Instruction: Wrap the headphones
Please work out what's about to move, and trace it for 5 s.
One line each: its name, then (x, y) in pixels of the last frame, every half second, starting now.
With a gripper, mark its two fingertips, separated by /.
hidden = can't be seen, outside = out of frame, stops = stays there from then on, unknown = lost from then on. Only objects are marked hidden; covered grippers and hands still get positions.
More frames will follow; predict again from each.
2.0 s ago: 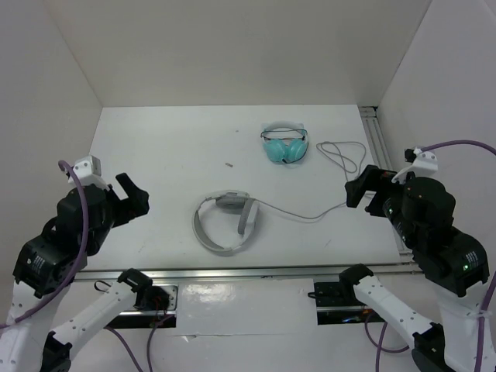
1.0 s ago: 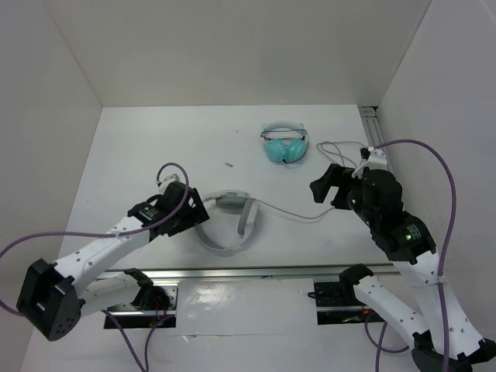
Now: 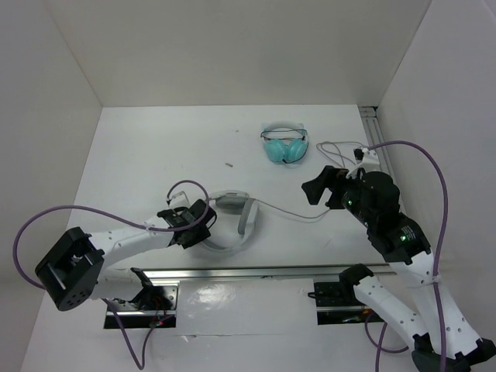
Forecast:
white and grey headphones: (226, 222) (228, 209) (224, 178) (205, 156) (197, 150) (191, 159) (183, 164) (175, 165) (176, 169) (203, 185) (218, 192)
robot's left gripper: (192, 240)/(204, 234) (196, 235)/(198, 234) (182, 180)/(184, 180) (157, 161)/(160, 161) (149, 156)/(151, 156) (145, 166)/(147, 166) (140, 171)/(142, 170) (129, 172)/(131, 172) (123, 174)/(125, 174) (169, 181)/(171, 182) (169, 178)/(172, 178)
robot's right gripper: (303, 184)/(329, 185) (304, 185)/(329, 186) (284, 200)/(303, 195) (263, 202)/(284, 191) (262, 191)/(284, 175) (260, 187)/(284, 174) (257, 181)/(277, 171) (260, 193)/(269, 187) (268, 187)/(268, 187) (262, 180)/(262, 180) (270, 176)/(270, 176)

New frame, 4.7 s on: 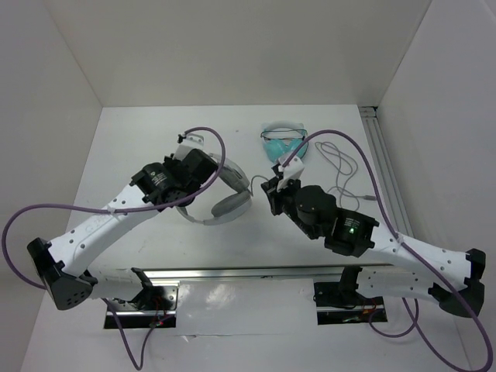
white and grey headphones: (214, 191) (220, 193) (229, 201) (237, 213) (241, 226) (245, 241) (247, 247) (242, 251) (237, 245) (235, 220) (230, 187)
grey headphone cable: (327, 175) (326, 175) (325, 176) (324, 178) (322, 181) (317, 187) (314, 190) (310, 190) (306, 191) (302, 188) (289, 181)
robot's left gripper: (171, 180)/(173, 181) (170, 179)/(173, 180) (196, 191)/(198, 192) (201, 194)/(203, 195) (210, 202)/(212, 203) (218, 212)/(220, 214) (226, 219)/(228, 220) (220, 217)/(222, 219) (216, 215)/(217, 216) (201, 189)/(203, 190) (180, 178)/(183, 179)
robot's right gripper: (263, 183)/(263, 183) (271, 175)/(271, 175) (264, 175)/(264, 175) (269, 176)/(269, 176) (265, 173)/(267, 172) (254, 182)/(257, 178) (252, 189)/(254, 185) (254, 182)/(257, 179) (243, 188)/(246, 183) (233, 210)/(239, 199) (229, 214)/(235, 205)

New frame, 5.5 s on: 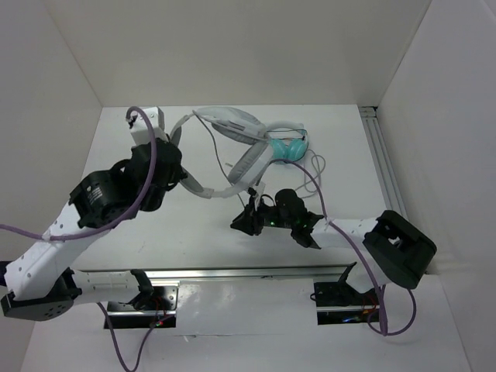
white and grey headphones: (222, 152) (189, 125) (198, 147) (213, 183) (235, 213) (250, 215) (243, 226) (234, 233) (233, 217) (233, 196) (226, 163)
grey headphone cable: (271, 175) (253, 182) (252, 208) (254, 216) (258, 223) (266, 221) (264, 213) (258, 210) (255, 209) (245, 204) (234, 188)
robot's left gripper: (175, 156)/(178, 155) (145, 141)/(148, 140) (151, 155)/(154, 154) (176, 180)/(178, 181) (196, 201)/(198, 202) (209, 198)/(211, 199) (209, 206)/(211, 207) (199, 209)/(201, 210) (194, 197)/(196, 198) (189, 183)/(192, 183) (173, 158)/(176, 157)
robot's right gripper: (230, 225)/(232, 222) (227, 247)/(228, 246) (217, 262)/(217, 262) (233, 222)/(233, 222) (267, 186)/(267, 186) (272, 149)/(272, 149) (270, 128)/(274, 125) (265, 133)/(265, 133) (259, 144)/(259, 144) (219, 172)/(219, 171) (201, 204)/(203, 202)

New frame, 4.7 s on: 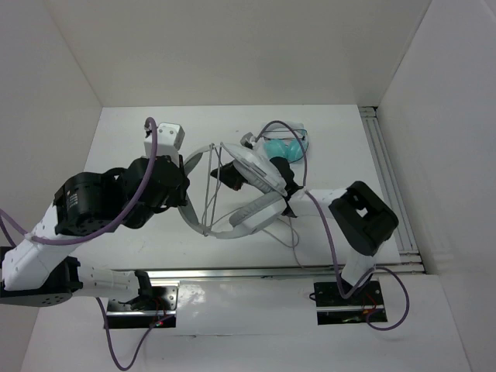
white and grey headphones: (233, 191) (222, 151) (209, 137) (206, 136) (184, 127) (175, 134) (201, 163) (225, 180) (242, 191) (249, 206) (244, 216)
grey headphone cable: (242, 203) (230, 182) (222, 173) (220, 171) (211, 175) (214, 188) (231, 200) (246, 203) (256, 202) (257, 203) (249, 207)
robot's left gripper: (186, 179)/(188, 180) (170, 148)/(172, 148) (162, 141)/(165, 140) (161, 141)/(164, 141) (142, 142)/(144, 142) (127, 141)/(130, 140) (155, 157)/(157, 157) (188, 185)/(190, 186) (200, 185)/(202, 185) (213, 194)/(215, 195) (208, 196)/(210, 197)
robot's right gripper: (211, 173)/(212, 172) (197, 205)/(198, 203) (197, 210)/(205, 199) (203, 197)/(211, 190) (226, 210)/(226, 210) (216, 231)/(216, 231) (222, 210)/(222, 210) (258, 157)/(258, 157) (267, 137)/(267, 137) (263, 138)/(265, 136) (247, 144)/(249, 141)

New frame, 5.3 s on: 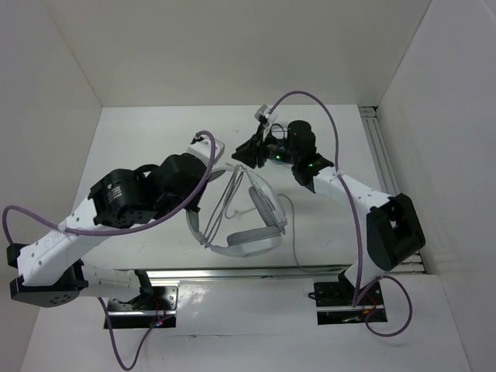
white and grey headphones: (236, 211) (229, 202) (217, 185) (215, 180) (208, 173) (196, 163) (193, 153) (212, 182) (234, 201) (243, 204) (238, 219)
grey headphone cable: (242, 208) (236, 204) (224, 192) (220, 190) (213, 186) (204, 180) (201, 179) (221, 201) (241, 210) (244, 203) (236, 204)
robot's left gripper: (199, 187)/(201, 189) (187, 184)/(190, 185) (167, 172)/(170, 173) (164, 170)/(167, 171) (168, 172)/(170, 172) (151, 168)/(154, 168) (142, 147)/(144, 146) (174, 180)/(176, 180) (194, 195)/(197, 196) (201, 195)/(204, 196) (200, 199)/(203, 200)
robot's right gripper: (231, 156)/(235, 150) (224, 177)/(234, 168) (245, 174)/(256, 165) (229, 209)/(237, 196) (220, 209)/(228, 200) (230, 214)/(230, 214) (210, 245)/(210, 245) (225, 215)/(225, 215) (257, 163)/(257, 163) (251, 146)/(255, 143) (252, 142)/(254, 140)

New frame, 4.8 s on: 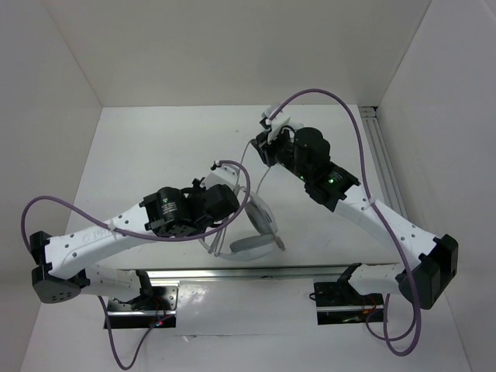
white and grey headphones: (239, 222) (236, 213) (235, 200) (233, 180) (226, 169) (214, 162) (200, 149) (186, 135) (177, 138) (191, 162) (217, 197)
grey headphone cable: (239, 205) (231, 200) (228, 194) (223, 182) (217, 173) (206, 167) (196, 161) (186, 156) (178, 159) (192, 177) (215, 208)
robot's left gripper: (200, 202)/(202, 203) (197, 192)/(199, 193) (191, 183)/(194, 184) (182, 170)/(185, 170) (175, 164)/(178, 164) (162, 162)/(165, 161) (157, 159)/(159, 159) (143, 153)/(145, 152) (133, 154)/(135, 153) (150, 169)/(153, 168) (186, 191)/(188, 192)
robot's right gripper: (252, 141)/(257, 136) (250, 152)/(255, 149) (228, 176)/(233, 169) (218, 197)/(224, 192) (219, 198)/(224, 193) (228, 205)/(233, 201) (233, 206)/(233, 206) (220, 234)/(221, 234) (217, 249)/(217, 249) (222, 232)/(223, 232) (252, 190)/(252, 190)

